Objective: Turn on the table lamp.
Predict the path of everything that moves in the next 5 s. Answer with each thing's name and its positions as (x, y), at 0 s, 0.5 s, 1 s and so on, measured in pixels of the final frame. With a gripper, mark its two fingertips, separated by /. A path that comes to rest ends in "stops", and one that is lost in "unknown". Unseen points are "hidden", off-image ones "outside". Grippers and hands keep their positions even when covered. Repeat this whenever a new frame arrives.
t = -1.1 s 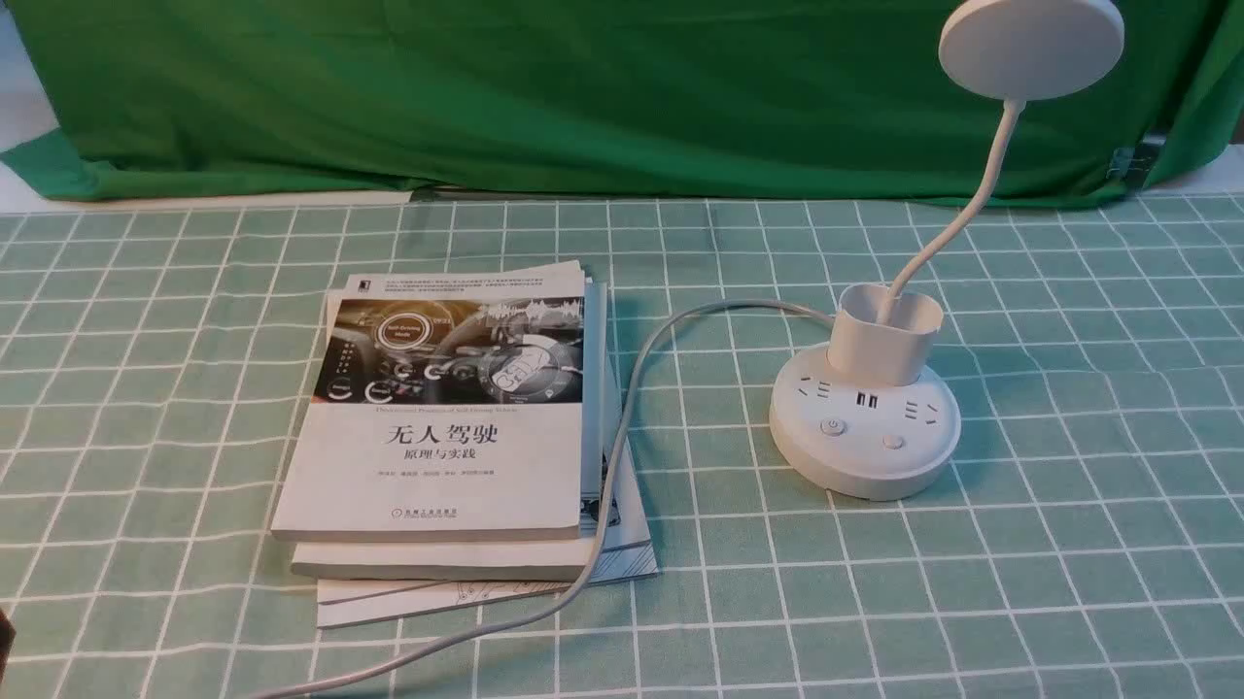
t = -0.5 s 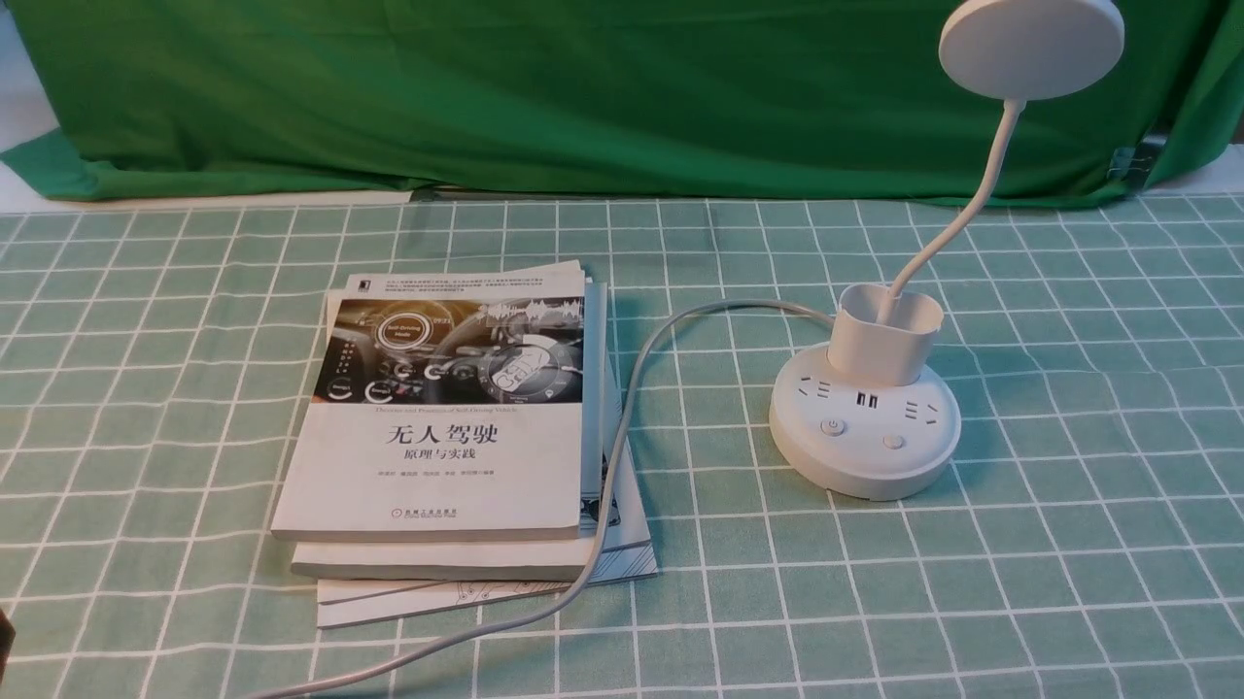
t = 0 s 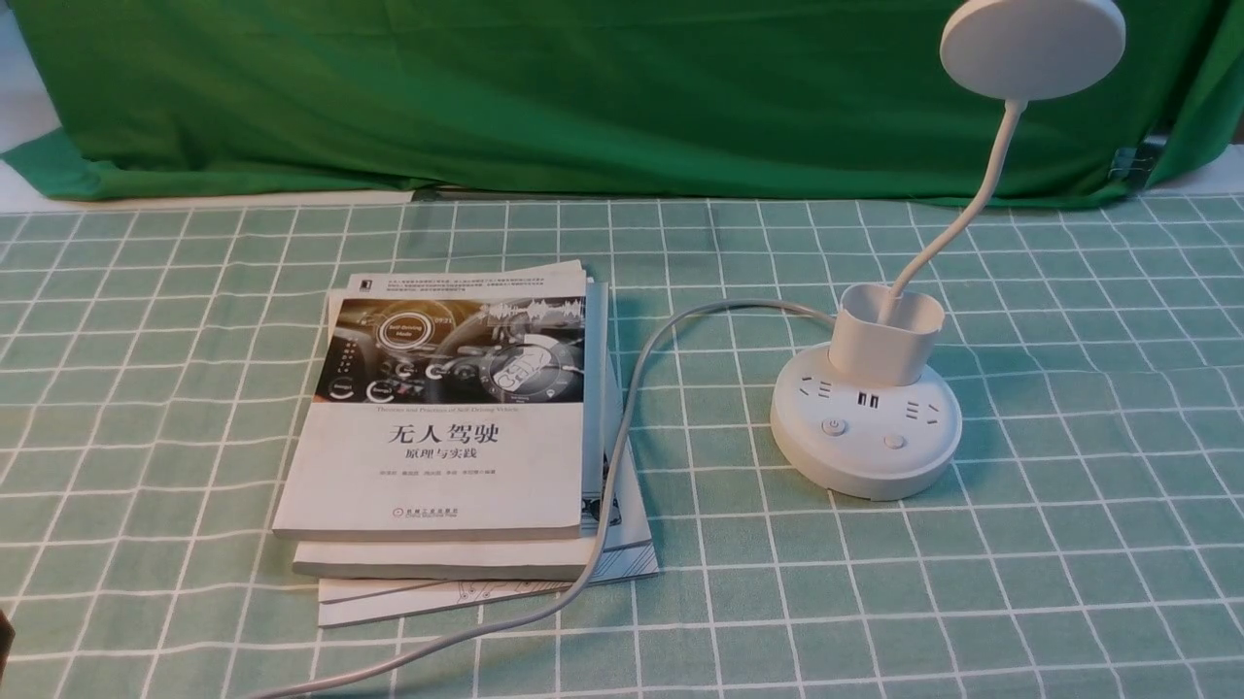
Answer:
white table lamp: (925, 276) (925, 276) (925, 276) (925, 276) (925, 276) (925, 276) (925, 275) (923, 271) (935, 287) (943, 299) (943, 299)
robot's right gripper: outside outside outside outside (1003, 399)/(1007, 398) (910, 402)/(914, 401) (899, 429)/(903, 428) (894, 431)/(899, 430) (887, 421)/(892, 419) (1021, 330)/(1029, 328) outside

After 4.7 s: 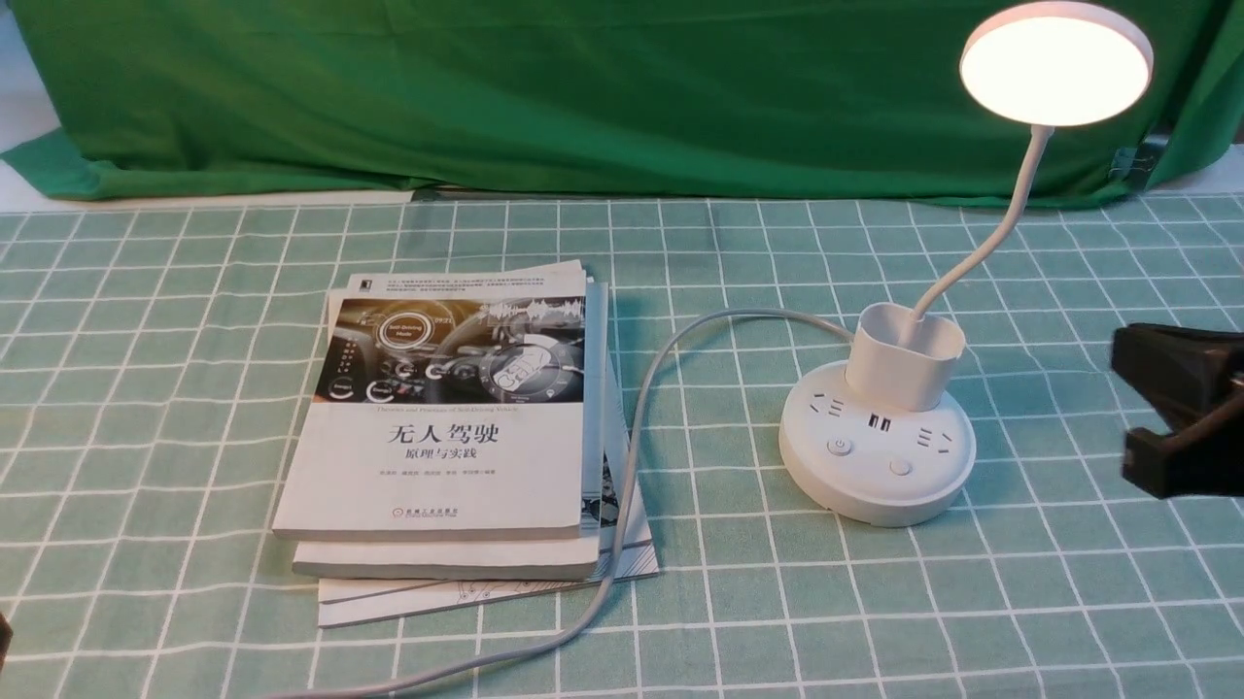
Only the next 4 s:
robot's right gripper: (1131, 344)/(1142, 341) outside outside outside outside stops

